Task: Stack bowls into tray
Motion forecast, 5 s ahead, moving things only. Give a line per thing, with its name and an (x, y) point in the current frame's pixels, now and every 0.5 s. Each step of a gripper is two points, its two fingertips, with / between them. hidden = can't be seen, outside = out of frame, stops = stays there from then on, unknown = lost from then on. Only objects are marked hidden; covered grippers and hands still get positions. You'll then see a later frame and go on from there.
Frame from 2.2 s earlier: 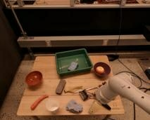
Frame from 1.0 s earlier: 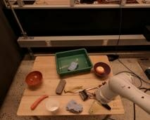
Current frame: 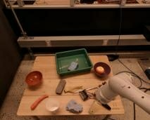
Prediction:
robot's right gripper: (95, 94)/(91, 112) (99, 87)/(94, 102) (105, 70)/(99, 81) (115, 58)/(106, 66) (116, 57)/(107, 64) (116, 58)/(104, 63) (115, 59)/(103, 62) (115, 62)/(104, 63) (115, 62)/(104, 63) (115, 62)/(104, 63) (112, 61)/(101, 61)

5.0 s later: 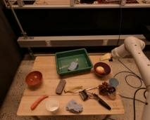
robot's right gripper: (112, 61)/(101, 61) (109, 58)/(98, 57) (115, 61)/(105, 59) (114, 64)/(106, 61) (115, 67)/(110, 64) (114, 67)/(108, 65) (112, 67)/(106, 65) (112, 68)/(106, 66) (112, 68)/(106, 67) (111, 69)/(105, 68) (109, 71)/(104, 70)

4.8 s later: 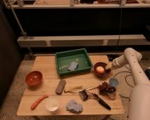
purple bowl: (102, 69) (103, 68) (103, 66) (103, 60) (95, 57) (82, 58) (68, 59) (57, 61) (56, 62) (51, 63) (44, 66)
round orange fruit: (100, 70) (101, 68) (101, 67) (102, 61) (94, 58) (80, 60) (67, 61) (55, 64) (56, 65) (52, 66) (46, 68)
robot's right gripper: (110, 70)/(104, 69) (107, 71)/(105, 71) (107, 71)/(106, 70) (110, 62)/(109, 62) (104, 57)/(103, 57) (89, 57)/(88, 57) (76, 59)/(75, 59) (62, 62)/(61, 62) (62, 62)/(62, 62) (57, 62)/(57, 62) (46, 63)/(45, 63)

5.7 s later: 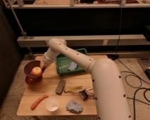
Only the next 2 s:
purple bowl: (34, 69) (32, 72) (31, 74) (31, 75) (32, 75)
round orange fruit: (37, 71) (34, 74) (33, 75) (33, 76) (34, 77)
robot's right gripper: (43, 68)/(42, 68) (40, 70)/(39, 70) (40, 72)/(37, 72) (43, 71)/(33, 73) (45, 71)/(32, 73)

